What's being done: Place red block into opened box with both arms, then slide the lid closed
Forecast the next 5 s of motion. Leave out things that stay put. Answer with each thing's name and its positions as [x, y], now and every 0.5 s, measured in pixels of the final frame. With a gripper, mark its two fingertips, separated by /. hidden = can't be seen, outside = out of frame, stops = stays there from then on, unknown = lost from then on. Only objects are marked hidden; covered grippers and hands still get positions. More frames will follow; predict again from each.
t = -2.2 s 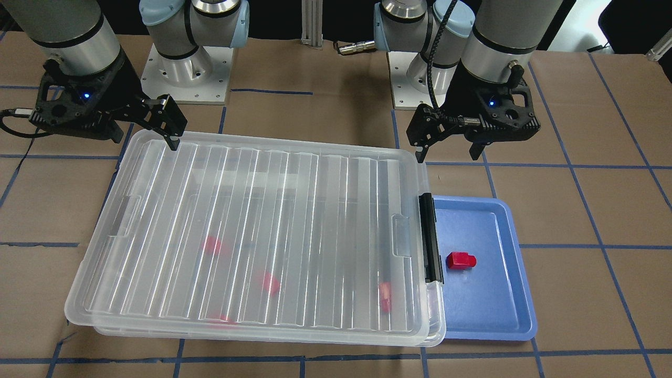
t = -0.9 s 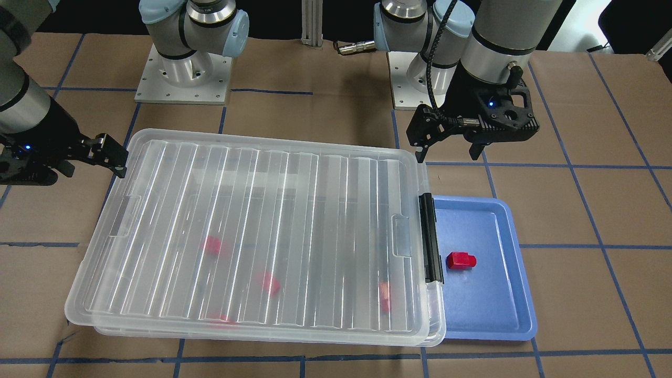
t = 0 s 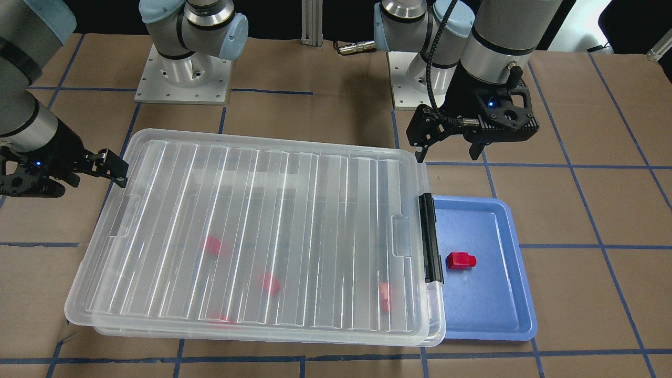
clear ribbed plastic lid: [261, 230] [246, 230] [230, 229] [213, 229] [192, 227] [171, 225] [159, 225] stops
robot's left gripper: [469, 157]/[420, 159] [469, 157]/[420, 159] [469, 157]/[420, 159] [469, 157]/[420, 159] [469, 157]/[420, 159] [477, 163]/[426, 156] [485, 178]/[438, 153] [482, 189]/[447, 153] [494, 191]/[468, 152] [497, 200]/[479, 160] [494, 228]/[482, 189]
robot's right gripper: [124, 183]/[79, 182] [125, 184]/[81, 187] [109, 187]/[64, 189] [75, 184]/[31, 182] [49, 179]/[5, 173] [30, 175]/outside [15, 172]/outside [9, 154]/outside [69, 130]/[16, 121] [143, 124]/[90, 115] [168, 121]/[115, 114]

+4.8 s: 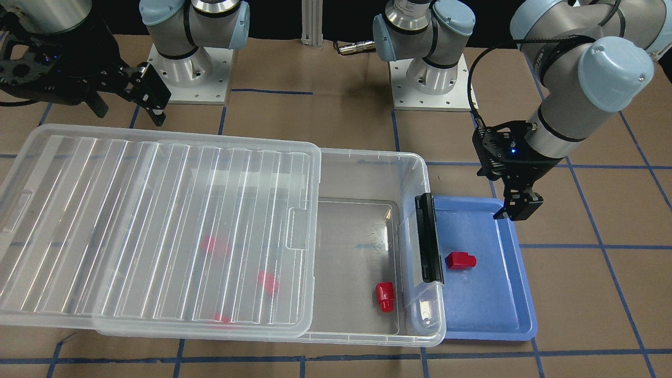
red block: [461, 260] [461, 260] [461, 260] [461, 260] [461, 256] [462, 236] [463, 216] [447, 211] [415, 221] [382, 231] [363, 240]
robot's left gripper: [496, 215]/[481, 176] [490, 247]/[480, 209] [479, 269]/[471, 231] [466, 274]/[460, 238] [460, 266]/[457, 249] [463, 260]/[460, 246] [469, 229]/[465, 214] [441, 203]/[437, 187] [384, 205]/[381, 190] [366, 232]/[364, 217] [361, 250]/[360, 236]
robot's right gripper: [160, 121]/[107, 114] [173, 123]/[120, 116] [174, 126]/[122, 120] [171, 125]/[119, 117] stops

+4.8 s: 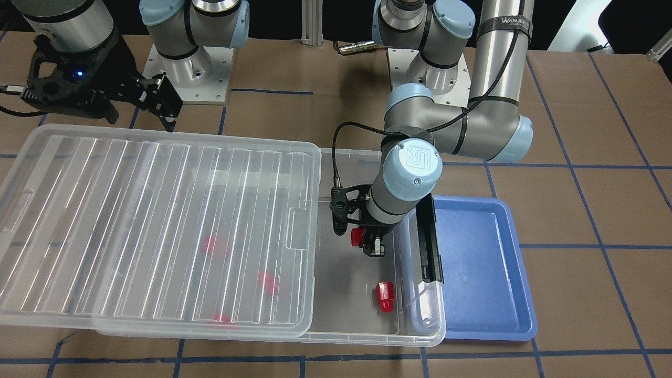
clear ribbed plastic lid: [154, 225] [154, 225] [154, 225] [154, 225] [154, 225] [154, 225] [158, 225] [164, 227] [179, 228] [205, 230] [230, 231]
red block: [363, 237] [362, 244] [361, 251] stops
robot's left gripper: [363, 244]/[361, 229] [361, 256]/[359, 240] [366, 262]/[361, 227] [386, 217]/[365, 179] [416, 182]/[374, 156] [440, 174]/[390, 163] [465, 158]/[413, 157] [475, 153]/[425, 154] stops
robot's right gripper: [170, 127]/[118, 120] [159, 129]/[107, 121] [121, 130]/[68, 122] [67, 132]/[11, 127] outside outside outside [10, 184]/outside [28, 189]/outside [49, 194]/[6, 191] [78, 193]/[35, 192]

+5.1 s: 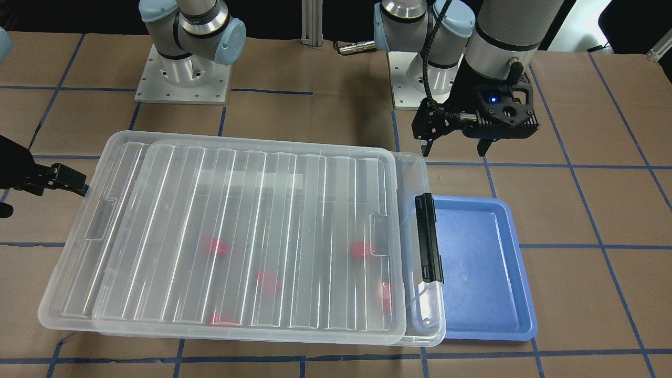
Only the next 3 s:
clear ribbed plastic lid: [237, 231] [248, 230] [255, 230] stops
robot's right gripper: [87, 191]/[44, 190] [103, 186]/[61, 186] [87, 186]/[39, 186] [108, 160]/[53, 156] [184, 129]/[130, 124] [186, 125]/[132, 120] [176, 127]/[122, 121]

